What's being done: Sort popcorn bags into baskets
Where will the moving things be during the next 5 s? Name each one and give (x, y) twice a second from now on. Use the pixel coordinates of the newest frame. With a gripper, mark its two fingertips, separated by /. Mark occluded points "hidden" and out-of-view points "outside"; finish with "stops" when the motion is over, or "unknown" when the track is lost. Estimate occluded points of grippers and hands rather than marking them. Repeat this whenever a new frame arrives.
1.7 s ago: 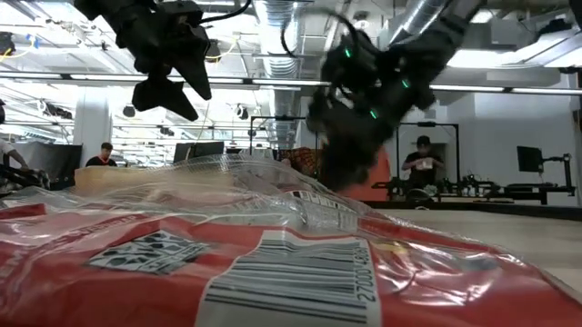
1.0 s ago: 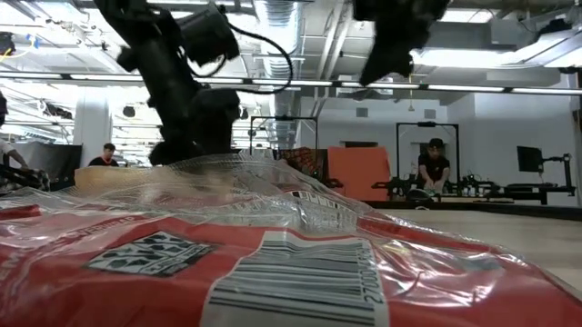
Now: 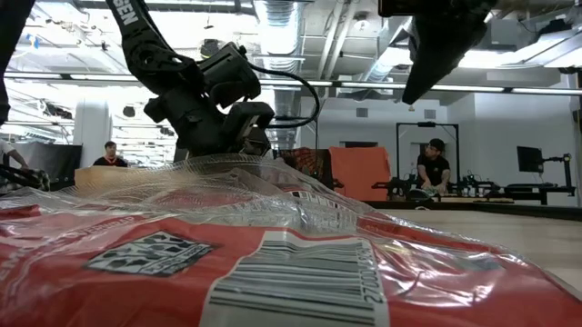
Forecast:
red wrapped popcorn bag: (255, 188) (253, 159) (227, 132) (198, 140) (177, 154) (171, 171) hidden hidden hidden hidden hidden
robot's left gripper: (243, 234)/(244, 233) (269, 162)/(269, 162) (221, 125)/(221, 125) (176, 141)/(176, 141) (169, 150)/(169, 150) (165, 164)/(172, 159) (167, 158)/(188, 145) (181, 158)/(194, 150) (178, 180)/(179, 180) (190, 150)/(193, 148) (220, 104)/(222, 63)
robot's right gripper: (405, 102)/(405, 103) (416, 99)/(415, 101) (411, 100)/(411, 101) (408, 100)/(408, 101) (408, 99)/(408, 101) (408, 100)/(408, 100) (409, 99)/(409, 100) (408, 99)/(408, 100) (409, 99)/(409, 100) (409, 99)/(409, 101) (430, 124)/(429, 126)

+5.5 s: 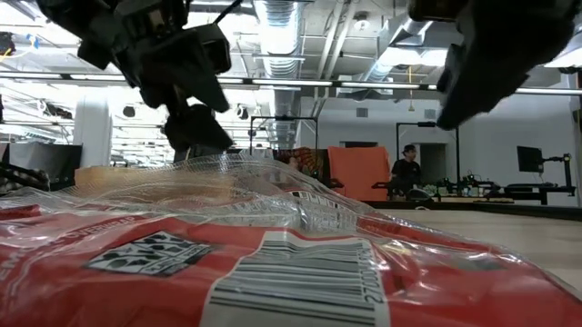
red wrapped popcorn bag: hidden hidden hidden hidden (241, 205) (227, 151) (203, 125) (166, 139) (129, 153) (124, 158) (121, 167)
robot's left gripper: (234, 139)/(228, 100) (236, 164)/(228, 128) (223, 223)/(217, 196) (209, 241)/(203, 219) (210, 217)/(210, 215) (257, 121)/(257, 121) (171, 110)/(171, 110) (117, 135)/(118, 135) (117, 152)/(119, 151) (121, 151)/(125, 150) (108, 156)/(131, 151)
robot's right gripper: (445, 124)/(441, 131) (438, 242)/(433, 245) (359, 247)/(360, 249) (343, 241)/(344, 242) (328, 228)/(330, 230) (377, 107)/(377, 112) (381, 106)/(382, 111) (379, 112)/(381, 116) stops

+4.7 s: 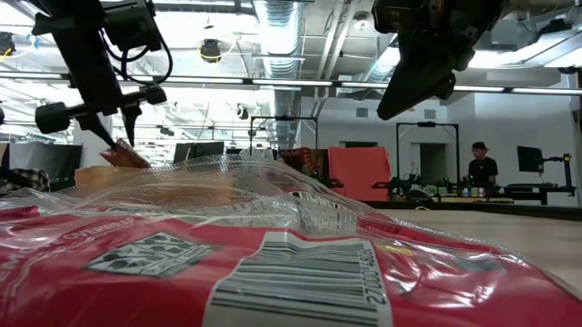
red wrapped popcorn bag: (126, 160) (118, 172) (118, 172) hidden hidden hidden hidden hidden hidden hidden hidden
red wrapped popcorn bag: (260, 259) (260, 259) (260, 259) (260, 259) (260, 259) (260, 259) (260, 259) (274, 259) (292, 260) (307, 261) (322, 263)
robot's left gripper: (123, 151)/(135, 147) (101, 157)/(126, 152) (118, 152)/(134, 150) (109, 172)/(110, 172) (113, 167)/(117, 167) (153, 133)/(169, 106) (105, 203)/(117, 173) (92, 257)/(109, 216) (89, 285)/(96, 274) (199, 204)/(199, 204) (243, 120)/(243, 120)
robot's right gripper: (378, 114)/(380, 118) (378, 115)/(379, 119) (381, 119)/(382, 123) (381, 120)/(382, 123) (382, 120)/(383, 123) (387, 116)/(387, 119) (389, 109)/(390, 114) (396, 104)/(397, 109) (392, 99)/(392, 104) (397, 98)/(397, 103) (380, 95)/(381, 100)

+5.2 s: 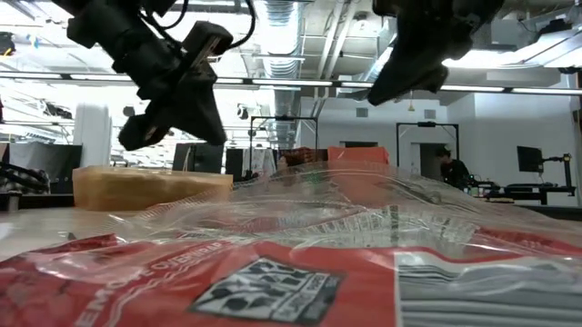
red wrapped popcorn bag: (244, 218) (244, 218) (241, 215) (229, 200) (216, 177) (203, 154) (191, 139) (189, 159) (191, 169) (182, 175) (182, 175)
robot's left gripper: (226, 137)/(227, 136) (191, 181)/(212, 159) (214, 245)/(240, 217) (245, 224)/(251, 216) (285, 107)/(286, 106) (211, 111)/(212, 110) (194, 140)/(195, 139) (183, 158)/(191, 153) (173, 159)/(192, 148) (174, 139)/(194, 124) (189, 119)/(208, 96)
robot's right gripper: (373, 97)/(373, 101) (327, 196)/(327, 196) (307, 222)/(308, 223) (296, 209)/(297, 211) (344, 26)/(344, 28) (367, 18)/(367, 21) (366, 32)/(367, 36) (366, 31)/(367, 35) (366, 33)/(367, 35) (384, 29)/(384, 34) (461, 21)/(457, 25)

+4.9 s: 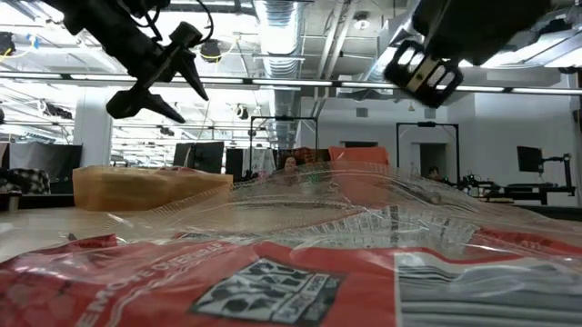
red wrapped popcorn bag: (327, 263) (327, 266) (316, 252) (294, 219) (289, 212) (287, 211) (273, 212) (287, 213) (306, 207) (299, 212) (294, 215)
robot's left gripper: (189, 121)/(208, 99) (186, 112)/(205, 86) (178, 107)/(196, 78) (185, 121)/(203, 93) (230, 170)/(248, 145) (244, 220)/(266, 200) (252, 217)/(272, 186) (261, 208)/(280, 181) (271, 198)/(272, 197) (273, 198)/(273, 197) (249, 232)/(273, 208)
robot's right gripper: (451, 42)/(449, 45) (477, 250)/(468, 258) (296, 249)/(296, 252) (284, 140)/(285, 142) (347, 188)/(348, 189) (351, 217)/(351, 217) (332, 211)/(332, 211) (319, 203)/(320, 203) (319, 169)/(320, 169) (358, 184)/(358, 185) (350, 223)/(351, 223)

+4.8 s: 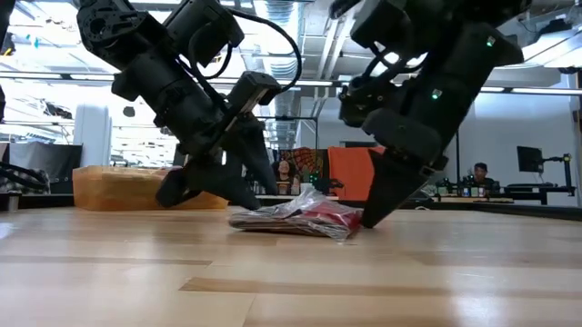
red wrapped popcorn bag: (298, 216) (286, 213) (271, 207) (277, 154) (199, 104) (130, 125) (132, 150) (133, 169) stops
robot's left gripper: (265, 205)/(278, 189) (256, 242)/(286, 211) (273, 228)/(290, 209) (292, 156)/(293, 154) (213, 102)/(214, 101) (139, 123)/(140, 122) (126, 138)/(140, 133) (126, 138)/(150, 131) (223, 8)/outside outside outside
robot's right gripper: (361, 229)/(362, 228) (340, 222)/(341, 222) (327, 223)/(328, 223) (363, 125)/(363, 126) (400, 58)/(401, 59) (398, 76)/(398, 76) (401, 75)/(401, 76) (410, 71)/(410, 73) outside outside outside

